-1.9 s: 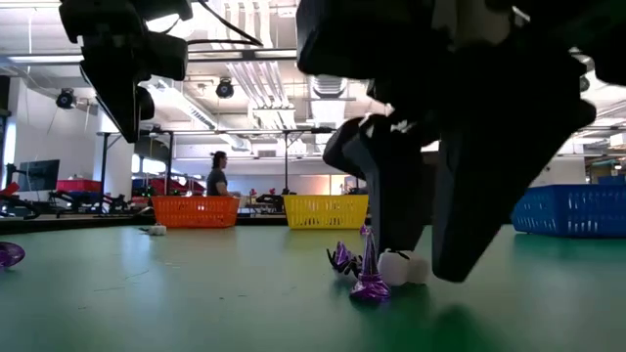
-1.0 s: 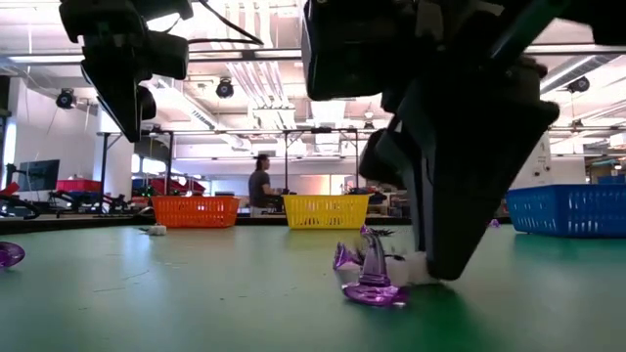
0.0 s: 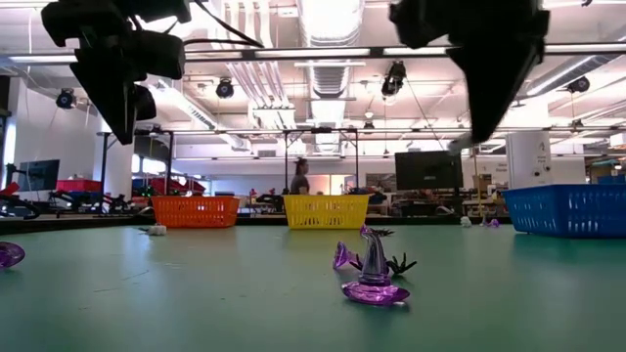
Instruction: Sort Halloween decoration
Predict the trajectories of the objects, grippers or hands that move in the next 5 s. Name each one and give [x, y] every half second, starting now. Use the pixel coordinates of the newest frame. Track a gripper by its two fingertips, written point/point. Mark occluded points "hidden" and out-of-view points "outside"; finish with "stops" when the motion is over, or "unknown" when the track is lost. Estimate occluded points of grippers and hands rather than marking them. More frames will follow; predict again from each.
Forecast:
white ghost figurine: [465, 143] [526, 137] [547, 156] [567, 175] hidden hidden hidden hidden hidden hidden hidden
white ghost figurine: [156, 231] [156, 231] [156, 231] [156, 231] [156, 231] [156, 231] [156, 231] [156, 231] [161, 230] [170, 228] [172, 229]
robot's left gripper: [126, 143]/[121, 136] [126, 143]/[121, 136] [126, 143]/[122, 136] [134, 147]/[131, 142] [135, 156]/[134, 152] [138, 158]/[135, 151] [159, 176]/[150, 178] [165, 197]/[155, 200] [151, 223]/[136, 227] [171, 226]/[158, 231] [166, 235]/[164, 236]
robot's right gripper: [486, 137]/[486, 137] [550, 129]/[550, 128] [591, 152]/[592, 152] [602, 175]/[603, 175] [583, 176]/[591, 174] [569, 170]/[579, 169] [563, 169]/[572, 169] [540, 154]/[550, 154] [495, 118]/[504, 120] stops

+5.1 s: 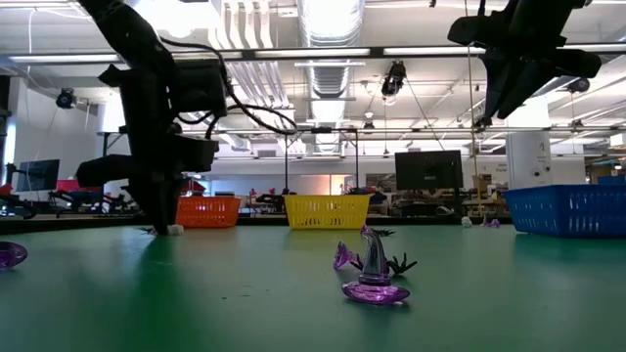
white ghost figurine: [172, 230] [210, 192] [249, 147] [289, 102] [320, 66] [320, 66] [320, 67] [321, 68] [324, 74] [354, 94] [430, 122]
robot's left gripper: [168, 231]/[167, 231] [212, 188]/[212, 188] [293, 101]/[293, 101] [310, 70]/[310, 70] [316, 70]/[316, 70] [316, 71]/[316, 71] [316, 72]/[316, 72] [316, 72]/[316, 72] [315, 72]/[316, 71] [306, 83]/[307, 82] [288, 101]/[288, 101]
robot's right gripper: [493, 116]/[501, 118] [488, 115]/[497, 117] [434, 91]/[442, 96] [371, 49]/[382, 62] [334, 55]/[343, 70] [310, 54]/[319, 68] [317, 65]/[322, 72] [319, 68]/[319, 69] [322, 70]/[322, 71] [346, 89]/[346, 89] [436, 114]/[436, 114]

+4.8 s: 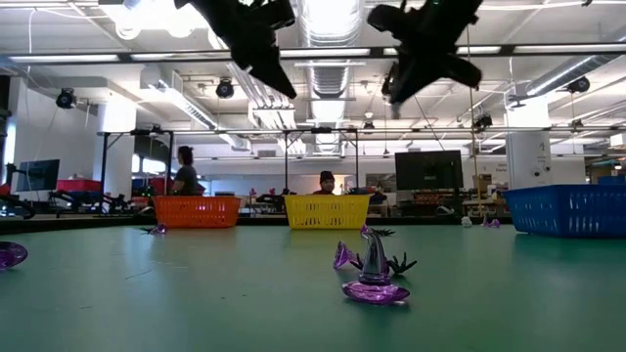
white ghost figurine: [395, 110] [483, 142] [542, 169] [565, 177] [571, 179] hidden hidden hidden hidden hidden hidden
robot's left gripper: [294, 95]/[294, 96] [284, 104]/[284, 105] [284, 105]/[283, 105] [280, 107]/[280, 108] [277, 107]/[277, 109] [265, 114]/[265, 118] [238, 139]/[236, 141] [258, 149]/[256, 150] [298, 159]/[296, 159] [337, 167]/[337, 165] [364, 187]/[364, 183]
robot's right gripper: [394, 104]/[394, 104] [483, 134]/[483, 134] [541, 164]/[542, 164] [568, 172]/[569, 172] [569, 174]/[576, 172] [560, 171]/[575, 168] [500, 131]/[514, 132] [453, 88]/[467, 92] stops

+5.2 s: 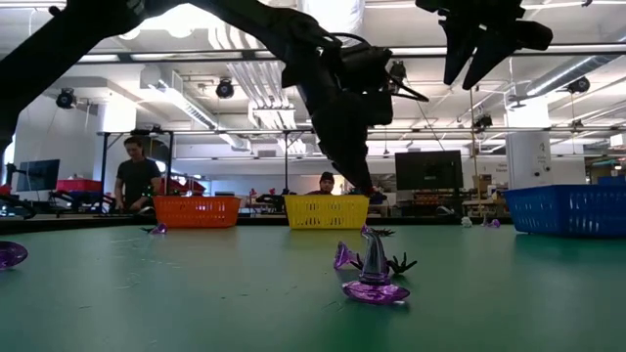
black toy spider: [379, 233] [379, 233] [380, 232] [380, 232] [382, 224] [367, 204] [327, 187] hidden hidden hidden hidden
robot's left gripper: [368, 193]/[368, 190] [384, 201]/[384, 198] [380, 221]/[380, 220] [378, 237]/[379, 237] [378, 235]/[378, 235] [382, 184]/[382, 184] [323, 180]/[323, 180] [312, 194]/[312, 194] [303, 205]/[304, 203] [318, 159]/[319, 156] [294, 142]/[294, 138]
robot's right gripper: [450, 85]/[466, 89] [450, 85]/[466, 89] [449, 84]/[464, 89] [447, 84]/[463, 89] [446, 83]/[462, 88] [446, 83]/[462, 88] [446, 83]/[462, 88] [446, 83]/[462, 88] [445, 83]/[461, 88] [451, 93]/[467, 95] [475, 132]/[492, 130]

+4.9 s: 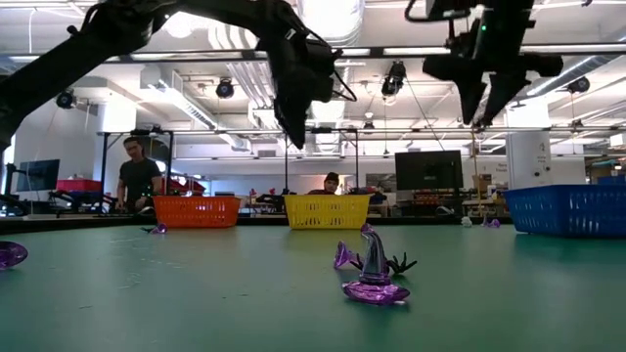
purple witch hat: [490, 224] [490, 224] [490, 224] [490, 224] [490, 224] [490, 224] [490, 224] [490, 224] [490, 224] [490, 220] [451, 183]
robot's left gripper: [299, 146]/[300, 142] [281, 117]/[282, 112] [263, 65]/[263, 59] [213, 67]/[212, 61] [172, 99]/[170, 93] [161, 137]/[160, 134] [166, 139]/[165, 135] stops
robot's right gripper: [469, 124]/[486, 123] [492, 152]/[509, 148] [487, 154]/[504, 150] [482, 157]/[497, 154] [481, 161]/[495, 158] [486, 167]/[499, 163] [477, 181]/[490, 179] [482, 219]/[492, 216] [487, 222]/[490, 221] [488, 216]/[489, 216] [464, 179]/[464, 179]

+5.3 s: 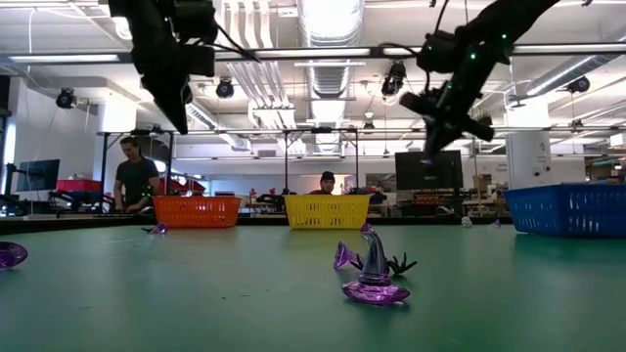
purple witch hat: [427, 161] [367, 135] [323, 110] [284, 122] [245, 135] [222, 152] [224, 173] hidden hidden hidden hidden
robot's left gripper: [184, 133]/[183, 129] [198, 124]/[196, 119] [204, 135]/[202, 131] [201, 140]/[199, 136] [203, 134]/[202, 129] [198, 136]/[198, 131] [199, 136]/[198, 131] [199, 136]/[198, 131] [199, 136]/[198, 131] [194, 134]/[193, 129] [196, 125]/[194, 120]
robot's right gripper: [426, 158]/[427, 159] [367, 136]/[367, 136] [323, 110]/[324, 111] [273, 100]/[273, 101] [239, 115]/[239, 115] [217, 152]/[217, 152] [227, 168]/[227, 168] [229, 173]/[230, 175] [225, 162]/[229, 167] [290, 121]/[294, 126] [339, 111]/[344, 114]

